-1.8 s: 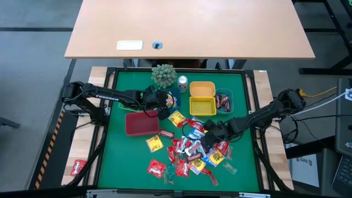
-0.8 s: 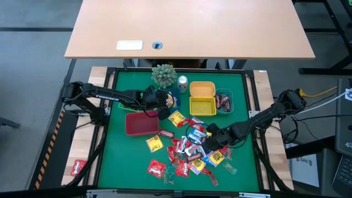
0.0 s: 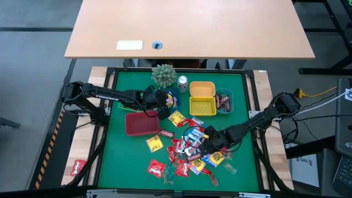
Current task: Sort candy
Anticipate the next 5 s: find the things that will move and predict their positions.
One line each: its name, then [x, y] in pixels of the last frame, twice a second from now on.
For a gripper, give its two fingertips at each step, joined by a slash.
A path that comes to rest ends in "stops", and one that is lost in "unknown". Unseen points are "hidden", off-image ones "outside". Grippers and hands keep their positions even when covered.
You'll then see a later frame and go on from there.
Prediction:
robot's left gripper: [166, 99]/[167, 102] [166, 99]/[167, 102] [166, 99]/[167, 102] [166, 99]/[168, 102] [167, 101]/[169, 104] [169, 104]/[171, 109] [172, 107]/[174, 112] [184, 110]/[187, 116] [184, 118]/[186, 123] [183, 122]/[184, 126] [184, 124]/[184, 124]
robot's right gripper: [203, 145]/[206, 143] [204, 144]/[205, 143] [211, 132]/[212, 131] [222, 106]/[223, 105] [223, 101]/[225, 100] [223, 101]/[225, 100] [223, 102]/[227, 97] [222, 103]/[228, 97] stops

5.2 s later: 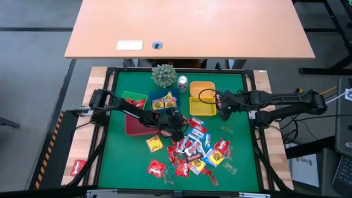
yellow and purple candy packet: [215, 157] [215, 157] [215, 157] [215, 157] [215, 157] [215, 157] [215, 157] [214, 157] [213, 157] [209, 151] [183, 120]
robot's left gripper: [185, 124]/[185, 124] [177, 111]/[177, 112] [144, 102]/[145, 103] [136, 101]/[137, 102] [136, 100]/[138, 104] [137, 100]/[140, 104] [137, 100]/[140, 104] [138, 100]/[140, 104] [138, 100]/[141, 104] stops
robot's right gripper: [221, 108]/[226, 102] [219, 107]/[224, 100] [219, 108]/[223, 100] [214, 121]/[216, 113] [219, 146]/[217, 137] [222, 163]/[219, 153] [220, 162]/[218, 153] [220, 162]/[217, 154] [220, 160]/[219, 158] [211, 151]/[210, 149] [186, 119]/[186, 117]

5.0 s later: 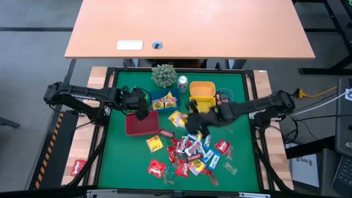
yellow and purple candy packet: [183, 120] [171, 96] [169, 95] [166, 93] [163, 95] [162, 100] stops
robot's left gripper: [140, 100]/[143, 103] [141, 100]/[144, 103] [145, 100]/[148, 104] [148, 101]/[150, 105] [149, 101]/[152, 104] [157, 102]/[159, 106] [164, 102]/[165, 107] stops
robot's right gripper: [186, 119]/[186, 117] [174, 97]/[174, 95] [172, 96]/[172, 95] [169, 93]/[169, 92] [172, 91]/[172, 85] [184, 97]/[184, 91] [209, 131]/[207, 124] [212, 144]/[209, 139] stops

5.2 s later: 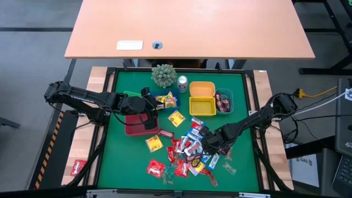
robot's right gripper: [210, 144]/[206, 140] [207, 145]/[203, 141] [207, 143]/[203, 139] [209, 143]/[205, 140] [211, 145]/[207, 141] [208, 144]/[203, 141] [208, 144]/[204, 141] [208, 143]/[205, 141] [210, 142]/[208, 141] [209, 129]/[208, 128] [201, 94]/[201, 92]

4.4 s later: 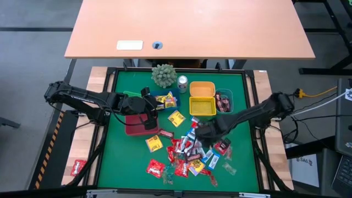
robot's left gripper: [164, 105]/[165, 109] [164, 105]/[165, 110] [164, 105]/[164, 110] [163, 104]/[165, 109] [163, 103]/[165, 108] [163, 103]/[165, 108] [168, 107]/[169, 111] [173, 118]/[174, 124] [172, 128]/[171, 134] [169, 132]/[168, 138] [169, 132]/[168, 136]
robot's right gripper: [210, 136]/[209, 134] [200, 98]/[200, 96] [202, 86]/[202, 85] [202, 84]/[202, 82] [202, 84]/[202, 82] [202, 87]/[202, 80] [202, 88]/[202, 79] [202, 88]/[202, 79] [201, 88]/[202, 79] [201, 88]/[202, 79] [205, 89]/[205, 81]

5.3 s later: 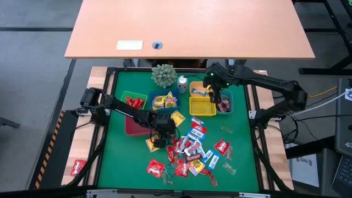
brown Hershey's chocolate bar: hidden hidden [194, 121] [196, 123] [197, 123] [197, 122] [197, 122] hidden hidden [219, 98] [219, 99]
robot's left gripper: [171, 133]/[170, 135] [188, 120]/[188, 122] [194, 121]/[194, 123] [197, 124]/[197, 126] [198, 124]/[197, 126] [198, 124]/[198, 126] [198, 120]/[198, 125] [197, 116]/[197, 121] [196, 116]/[197, 122] [194, 117]/[195, 123] [193, 112]/[194, 118]
robot's right gripper: [207, 95]/[207, 87] [202, 114]/[201, 105] [203, 124]/[198, 116] [200, 125]/[194, 118] [199, 125]/[195, 120] [198, 124]/[196, 121] [198, 122]/[196, 120] [209, 116]/[207, 114] [222, 102]/[221, 99] [226, 97]/[226, 94] [227, 97]/[227, 94]

